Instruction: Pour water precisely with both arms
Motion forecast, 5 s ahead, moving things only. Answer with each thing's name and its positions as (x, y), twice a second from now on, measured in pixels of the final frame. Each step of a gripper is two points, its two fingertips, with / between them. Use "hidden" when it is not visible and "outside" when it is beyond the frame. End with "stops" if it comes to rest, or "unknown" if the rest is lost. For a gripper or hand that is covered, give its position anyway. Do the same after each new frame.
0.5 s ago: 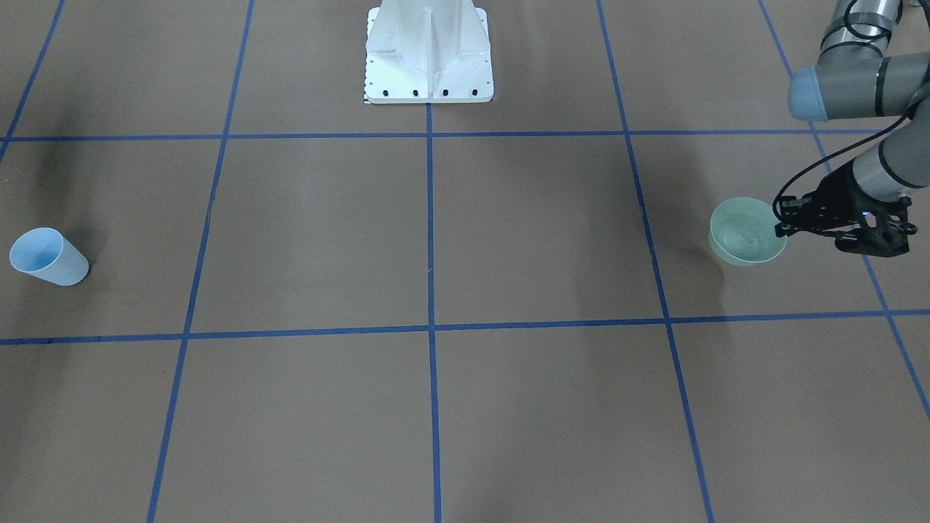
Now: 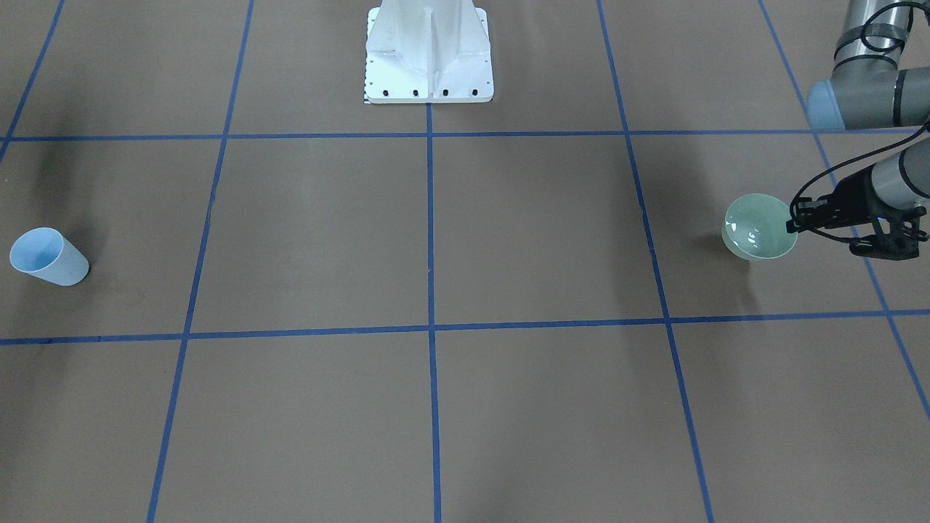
robot's left gripper: (791, 230)/(790, 230) (792, 220)/(791, 220) (800, 222)/(793, 221) (862, 229)/(823, 224) outside/(908, 223) outside outside outside stops

